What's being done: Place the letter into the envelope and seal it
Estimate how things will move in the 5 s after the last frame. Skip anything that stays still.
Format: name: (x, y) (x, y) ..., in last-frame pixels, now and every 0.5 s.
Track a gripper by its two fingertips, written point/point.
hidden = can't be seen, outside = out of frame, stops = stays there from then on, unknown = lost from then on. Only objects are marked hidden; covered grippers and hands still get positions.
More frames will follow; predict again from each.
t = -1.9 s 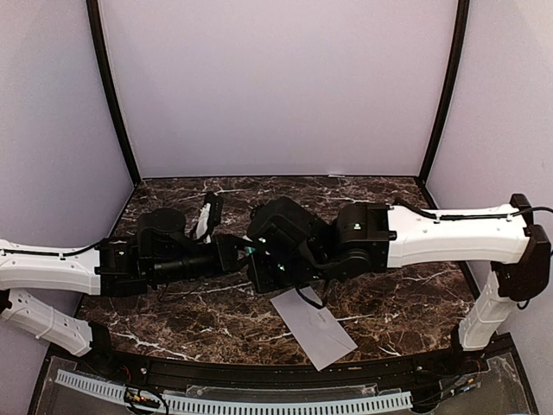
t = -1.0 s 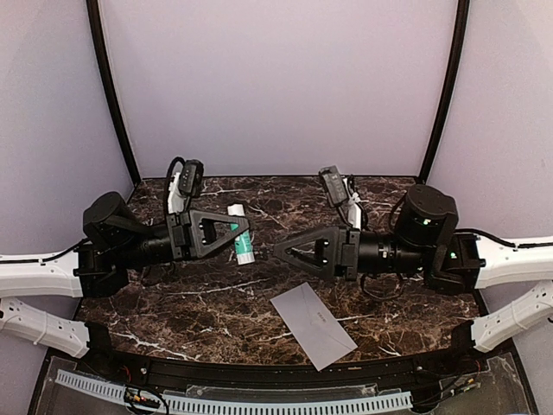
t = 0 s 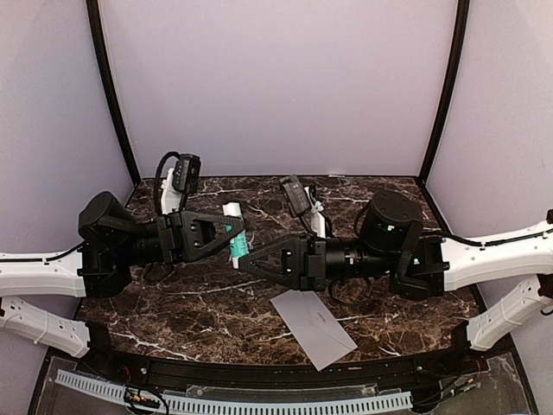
green and white glue stick: (237, 235) (240, 235) (244, 239) (244, 248) (244, 250) (238, 246) (231, 240) (231, 237) (232, 235) (238, 225) (241, 226)
robot's left gripper: (248, 222)/(242, 223) (250, 225)/(246, 225) (253, 228)/(255, 227) (247, 244)/(252, 242) (252, 238)/(254, 237) (249, 236)/(244, 241) (244, 226)/(236, 232) (243, 220)/(235, 225) (245, 220)/(238, 225) (247, 219)/(242, 223) (254, 209)/(257, 210)
robot's right gripper: (239, 265)/(239, 263) (241, 263)/(242, 261) (244, 255)/(250, 254) (242, 266)/(250, 264) (248, 265)/(268, 255) (267, 272)/(263, 256) (241, 280)/(235, 267) (234, 276)/(232, 272) (235, 273)/(232, 266) (235, 264)/(235, 260) (242, 238)/(249, 236)

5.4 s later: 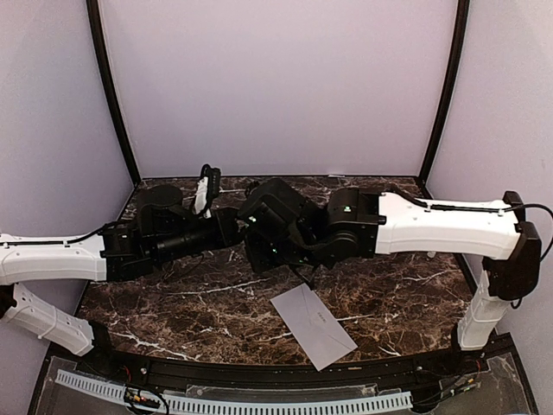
green and white glue stick: (243, 231) (248, 226) (240, 218) (226, 216) (223, 215) (220, 214) (223, 209) (227, 209) (234, 226) (235, 237) (237, 251)
robot's left gripper: (256, 222)/(261, 220) (252, 215)/(255, 213) (250, 206)/(246, 207) (238, 201)/(229, 204) (234, 199)/(224, 201) (233, 200)/(223, 202) (234, 200)/(228, 202) (235, 199)/(237, 198) (240, 219)/(245, 216) (234, 216)/(237, 216) (250, 251)/(250, 255)
robot's right gripper: (251, 245)/(259, 243) (254, 236)/(278, 229) (254, 254)/(255, 243) (232, 257)/(229, 249) (224, 252)/(221, 246) (221, 251)/(219, 247) (223, 240)/(225, 238) (225, 229)/(232, 227) (235, 244)/(244, 241) (245, 259)/(263, 244) (261, 215)/(273, 211)

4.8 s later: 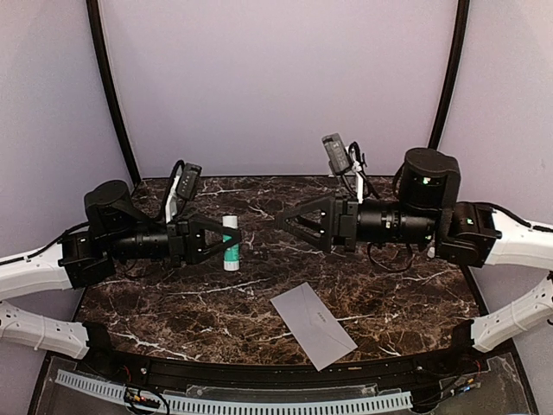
green and white glue stick: (231, 244) (245, 260) (249, 263) (251, 261) (253, 255) (253, 255) (249, 250) (230, 230) (222, 225) stops
robot's left gripper: (240, 234)/(240, 237) (254, 249)/(256, 254) (258, 253)/(261, 258) (258, 250)/(264, 262) (258, 264)/(263, 273) (259, 265)/(262, 269) (257, 262)/(260, 266) (231, 241)/(235, 243) (221, 234)/(225, 238) stops
robot's right gripper: (275, 223)/(284, 215) (243, 233)/(258, 229) (240, 240)/(251, 238) (245, 238)/(250, 237) (248, 232)/(254, 232) (248, 232)/(254, 232) (244, 235)/(267, 231) (328, 195)/(354, 201) (402, 223)/(425, 230) (426, 242)/(445, 248) (426, 248)/(440, 252)

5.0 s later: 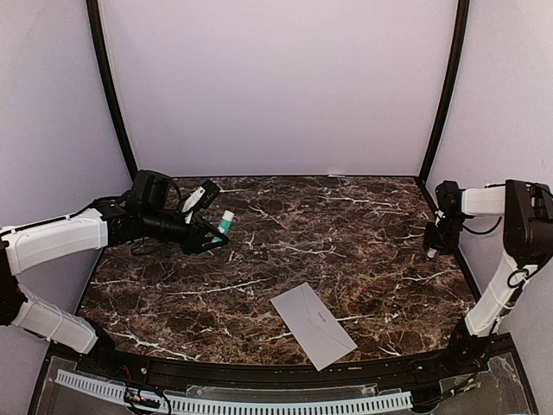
green and white glue stick: (223, 227) (224, 228) (227, 230) (247, 261) (255, 276) (256, 277) (257, 278) (257, 279) (256, 287) (253, 294) (248, 300)
small white glue cap: (431, 252) (431, 252) (425, 248) (341, 248) (297, 251) (284, 258) (272, 265) (270, 267) (268, 274) (263, 284) (258, 291)
robot's left gripper: (223, 237)/(227, 241) (224, 237)/(227, 241) (230, 241)/(233, 246) (254, 280)/(255, 288) (256, 285)/(257, 293) (256, 285)/(257, 293) (256, 285)/(256, 293) (256, 286)/(256, 294) (255, 292)/(255, 300) (253, 299)/(253, 306) (248, 304)/(249, 311)
robot's right gripper: (426, 249)/(440, 252) (430, 250)/(436, 252) (425, 241)/(430, 243) (336, 227)/(340, 228) (278, 255)/(282, 256) (275, 257)/(279, 258) (270, 263)/(274, 263) (268, 263)/(272, 264) (266, 271)/(270, 272) (262, 281)/(267, 281) (256, 289)/(260, 289)

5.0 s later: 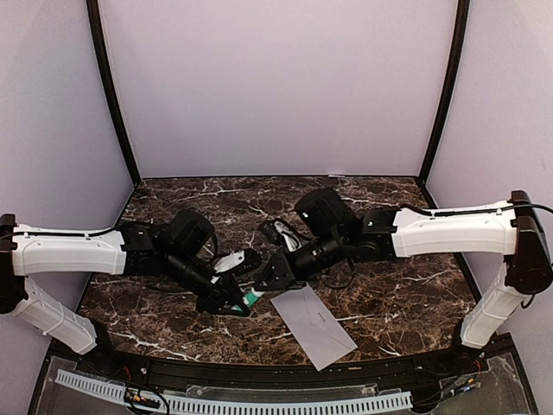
green and white glue stick: (247, 301) (238, 310) (238, 306) (246, 283) (248, 280) (249, 279) (264, 270) (293, 252) hidden hidden hidden
small white glue cap: (257, 291) (248, 301) (246, 297) (254, 273) (256, 270) (258, 269) (260, 265) hidden hidden hidden hidden
robot's left gripper: (248, 305)/(249, 312) (239, 314)/(240, 321) (238, 311)/(239, 317) (250, 287)/(250, 294) (250, 285)/(251, 293) (251, 285)/(251, 292) (242, 261)/(247, 281) (151, 193)/(177, 196) (139, 191)/(167, 191) stops
robot's right gripper: (255, 289)/(260, 290) (245, 300)/(250, 300) (244, 295)/(249, 295) (254, 271)/(272, 270) (247, 277)/(266, 276) (247, 277)/(254, 276) (266, 261)/(273, 261) (292, 253)/(300, 252) (283, 258)/(290, 256) (281, 263)/(294, 259) (271, 262)/(304, 250)

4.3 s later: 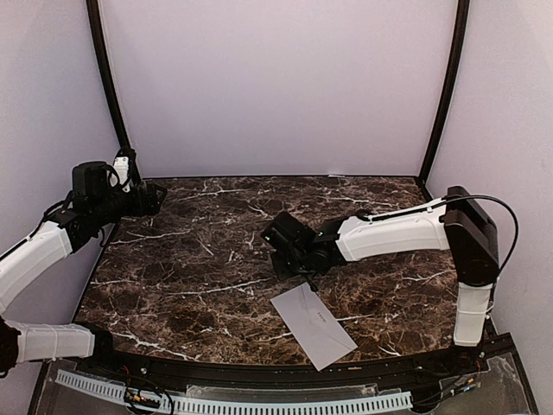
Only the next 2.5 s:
robot's left gripper: (138, 191)/(166, 191) (138, 191)/(166, 191) (133, 191)/(162, 188) (103, 227)/(129, 215) (106, 224)/(133, 216) (114, 220)/(139, 215)
robot's right gripper: (283, 262)/(291, 260) (275, 266)/(299, 258) (273, 228)/(311, 219) (380, 212)/(409, 218) (419, 210)/(447, 218) (423, 221)/(451, 228)

